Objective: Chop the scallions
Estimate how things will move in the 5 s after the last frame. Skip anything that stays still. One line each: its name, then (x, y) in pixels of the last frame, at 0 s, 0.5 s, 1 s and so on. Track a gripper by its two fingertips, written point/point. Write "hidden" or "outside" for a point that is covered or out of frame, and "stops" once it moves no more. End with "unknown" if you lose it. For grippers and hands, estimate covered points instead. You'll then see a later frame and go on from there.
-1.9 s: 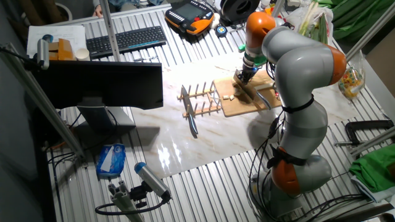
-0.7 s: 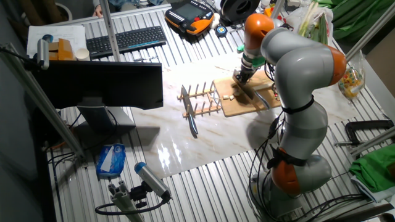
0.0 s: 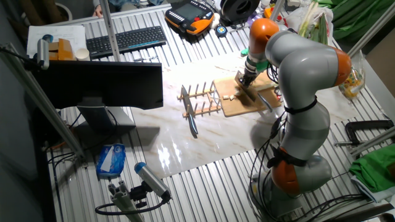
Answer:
robot gripper: (243, 86)/(246, 84) (244, 86)/(247, 85) (244, 86)/(246, 85) (243, 86)/(246, 85) (245, 87)/(247, 86) (246, 88)/(248, 87) (245, 88)/(248, 87) (246, 89)/(248, 87) (247, 89)/(249, 88) (248, 91)/(251, 89) (249, 92)/(252, 90)

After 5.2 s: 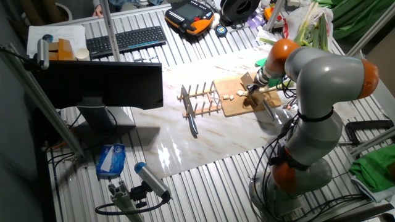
steel cleaver: (255, 93) (255, 94) (256, 94) (256, 94) (254, 91) (256, 84) stops
robot gripper: (249, 92)/(252, 91) (251, 93)/(253, 92) (252, 94)/(255, 93) (251, 94)/(254, 93) (250, 91)/(252, 90) (252, 84)/(254, 83) stops

